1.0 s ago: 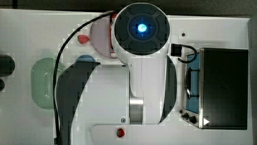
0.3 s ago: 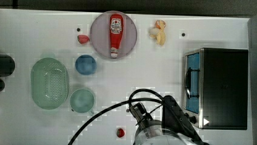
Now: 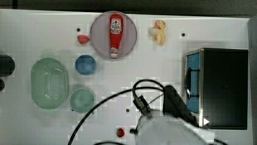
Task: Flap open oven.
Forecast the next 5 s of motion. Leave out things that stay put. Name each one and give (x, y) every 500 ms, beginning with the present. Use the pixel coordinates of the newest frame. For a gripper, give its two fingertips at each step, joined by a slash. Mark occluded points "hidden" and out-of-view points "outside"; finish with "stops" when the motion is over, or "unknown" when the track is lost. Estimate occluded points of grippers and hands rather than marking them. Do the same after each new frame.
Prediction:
blue oven door with black handle: (193, 83) (193, 83) (193, 83) (193, 83) (193, 83) (192, 83) (191, 83) (184, 82) (174, 82) (171, 82) (171, 82)
gripper: (153, 120)/(146, 108) (164, 104)/(158, 97) (196, 93)/(188, 90) (209, 86)/(201, 85) (200, 85)/(193, 84) (200, 87)/(193, 86) (197, 85)/(190, 85) (180, 83)/(174, 83) (160, 84)/(155, 84) (155, 87)/(150, 87) (147, 80)/(143, 77)

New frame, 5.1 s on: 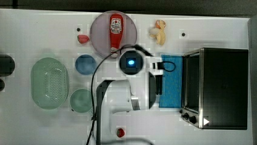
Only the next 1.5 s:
gripper: (146, 74)/(141, 70) (152, 75)/(147, 68) (158, 81)/(152, 72) (154, 81)/(148, 73)

